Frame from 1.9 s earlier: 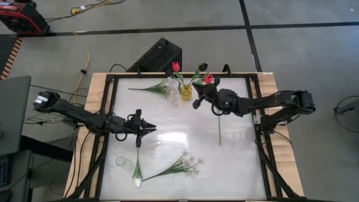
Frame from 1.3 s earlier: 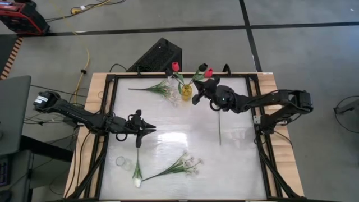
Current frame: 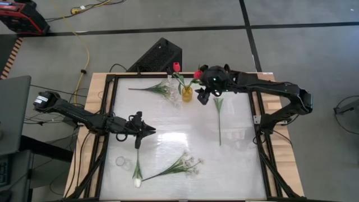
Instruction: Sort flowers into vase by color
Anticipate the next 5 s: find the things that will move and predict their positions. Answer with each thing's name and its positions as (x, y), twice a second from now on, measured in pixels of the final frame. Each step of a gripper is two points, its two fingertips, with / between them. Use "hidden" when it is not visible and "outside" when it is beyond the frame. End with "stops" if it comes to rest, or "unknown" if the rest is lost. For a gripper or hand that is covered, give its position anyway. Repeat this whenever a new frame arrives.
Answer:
white tulip: (219, 111) (219, 111) (219, 111) (219, 111) (216, 111) (201, 118) (171, 127) (155, 126) (151, 129) (149, 129) (130, 129)
robot's left gripper: (156, 130)/(156, 132) (155, 132)/(155, 135) (158, 135)/(157, 141) (164, 135)/(163, 142) (165, 136)/(164, 142) (165, 136)/(164, 142) (166, 135)/(165, 143) (166, 136)/(164, 144) (165, 141)/(163, 144) (162, 144)/(162, 144) (136, 150)/(136, 150)
robot's right gripper: (195, 91)/(199, 85) (208, 105)/(212, 99) (216, 116)/(221, 111) (217, 117)/(222, 114) (219, 117)/(220, 116) (205, 123)/(205, 123) (175, 134)/(175, 133) (155, 135)/(155, 135) (155, 137)/(155, 137) (155, 138)/(155, 135) (163, 149)/(161, 141)

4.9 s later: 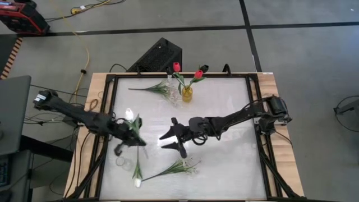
white tulip: (135, 127) (107, 134) (103, 132) (109, 134) (114, 136) (120, 146) stops
robot's left gripper: (145, 146)/(145, 146) (119, 154)/(119, 154) (116, 151)/(116, 151) (117, 151)/(117, 151) (122, 149)/(119, 151) (122, 151)/(117, 155) (119, 145)/(117, 150) (126, 120)/(127, 126) (133, 107)/(137, 112) (142, 86)/(145, 91) (147, 86)/(148, 91)
robot's right gripper: (161, 147)/(160, 139) (164, 153)/(162, 145) (164, 153)/(162, 145) (164, 153)/(162, 145) (163, 152)/(162, 143) (164, 152)/(162, 143) (166, 154)/(165, 145) (167, 151)/(166, 143) (166, 151)/(166, 143) (169, 155)/(168, 146) (173, 155)/(172, 147)

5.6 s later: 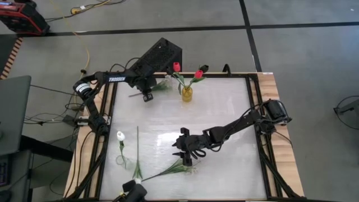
bunch of small white flowers: (160, 86) (155, 72) (103, 68) (70, 85) (66, 95) (68, 104) (70, 112) (81, 107) (86, 112) (87, 123) (90, 134)
robot's left gripper: (148, 92)/(148, 93) (146, 84)/(146, 84) (115, 84)/(115, 84) (93, 105)/(93, 105) (85, 121)/(85, 121) (88, 121)/(88, 121) (92, 130)/(92, 130) (102, 125)/(102, 125) (112, 127)/(112, 127) (108, 139)/(107, 139) (105, 150)/(105, 150)
robot's right gripper: (173, 154)/(172, 146) (173, 157)/(172, 149) (169, 157)/(169, 148) (166, 152)/(167, 144) (166, 150)/(167, 142) (165, 147)/(166, 139) stops

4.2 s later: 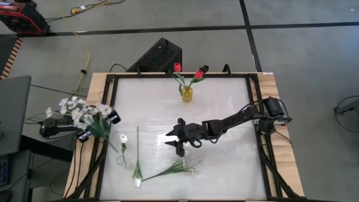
bunch of small white flowers: (85, 117) (88, 127) (91, 138) (92, 140) (97, 140) (105, 144) (110, 146) (112, 145) (113, 146) (113, 146) (110, 147)
robot's left gripper: (104, 136)/(104, 136) (106, 143)/(106, 143) (106, 153)/(106, 153) (107, 153)/(107, 153) (114, 154)/(114, 154) (120, 153)/(115, 155) (122, 156)/(117, 158) (120, 155)/(116, 157) (121, 153)/(118, 155) (122, 152)/(117, 156) (118, 156)/(112, 159)

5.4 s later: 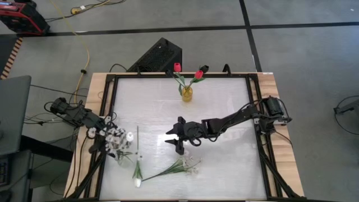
bunch of small white flowers: (179, 168) (179, 168) (179, 168) (179, 168) (179, 168) (179, 168) (179, 168) (179, 168) (179, 168) (181, 156) (184, 144)
robot's left gripper: (121, 153)/(115, 157) (120, 154)/(113, 158) (117, 149)/(110, 154) (116, 145)/(111, 150) (117, 123)/(115, 129) (119, 112)/(119, 116) (112, 93)/(113, 97) (115, 96)/(116, 100) stops
robot's right gripper: (165, 141)/(166, 134) (166, 144)/(166, 136) (166, 144)/(166, 136) (166, 144)/(166, 136) (166, 145)/(166, 138) (167, 155)/(166, 147) (169, 168)/(169, 158) (162, 174)/(162, 165) (162, 178)/(160, 170) (166, 171)/(166, 168) (170, 151)/(170, 151)

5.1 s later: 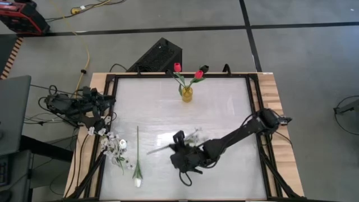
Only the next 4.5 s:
bunch of small white flowers: (185, 142) (175, 122) (166, 106) (165, 105) (165, 104) (164, 102) (161, 88) (155, 85) (155, 90) (153, 88)
robot's left gripper: (116, 97)/(116, 100) (120, 99)/(120, 104) (131, 102)/(132, 107) (146, 111)/(147, 115) (149, 114)/(149, 117) (148, 113)/(148, 114) (146, 104)/(146, 104) (139, 101)/(139, 101) (140, 105)/(140, 105) (140, 105)/(140, 105)
robot's right gripper: (170, 146)/(170, 145) (162, 119)/(161, 119) (150, 112)/(150, 112) (150, 110)/(150, 110) (150, 110)/(150, 110) (150, 111)/(149, 111) (150, 117)/(147, 113) (148, 117)/(147, 109) (143, 112)/(141, 104) (141, 110)/(140, 101)

